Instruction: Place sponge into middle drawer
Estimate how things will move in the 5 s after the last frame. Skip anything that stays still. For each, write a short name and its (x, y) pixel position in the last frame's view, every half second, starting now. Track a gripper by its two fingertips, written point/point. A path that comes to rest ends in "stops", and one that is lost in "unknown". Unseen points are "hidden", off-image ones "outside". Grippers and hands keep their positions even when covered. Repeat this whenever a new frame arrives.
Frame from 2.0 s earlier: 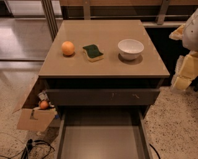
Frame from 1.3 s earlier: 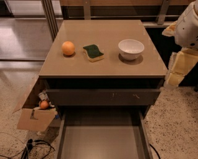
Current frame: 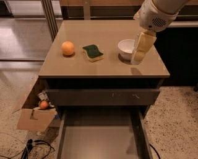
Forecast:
robot gripper: (134, 63)/(134, 18) (126, 57)/(133, 18) (110, 50)/(124, 18) (97, 44)/(115, 17) (91, 48)/(110, 21) (82, 52)/(102, 26) (74, 56)/(93, 33) (75, 60)/(93, 38) (79, 60)/(94, 43) (83, 59)/(93, 47) (84, 59)/(92, 48)

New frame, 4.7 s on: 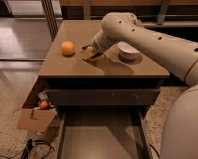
green and yellow sponge: (93, 53) (92, 53) (92, 53) (94, 52) (97, 47) (110, 49) (118, 52) (121, 59) (118, 72) (127, 83) (126, 89)
robot gripper: (84, 59)/(93, 48) (84, 59)/(92, 49) (84, 58)/(92, 49) (86, 56)/(94, 47) (91, 52)/(97, 43) (103, 54)/(110, 44) (111, 58)/(118, 47) (114, 64)/(121, 53) (112, 77)/(120, 64) (122, 88)/(128, 74) (120, 94)/(126, 80)

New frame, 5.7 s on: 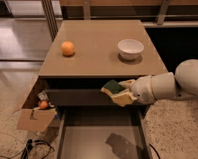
green and yellow sponge: (117, 93) (113, 101) (110, 105) (109, 108) (106, 111) (106, 118) (106, 124) (105, 124) (105, 126) (106, 129) (106, 133)
robot gripper: (112, 98)/(118, 84) (108, 107)/(114, 93) (105, 111)/(110, 97) (104, 114)/(109, 100) (101, 118)/(106, 102) (102, 124)/(107, 111) (102, 129)/(106, 117) (102, 129)/(106, 117) (102, 131)/(106, 119) (102, 135)/(106, 122) (103, 138)/(106, 125)

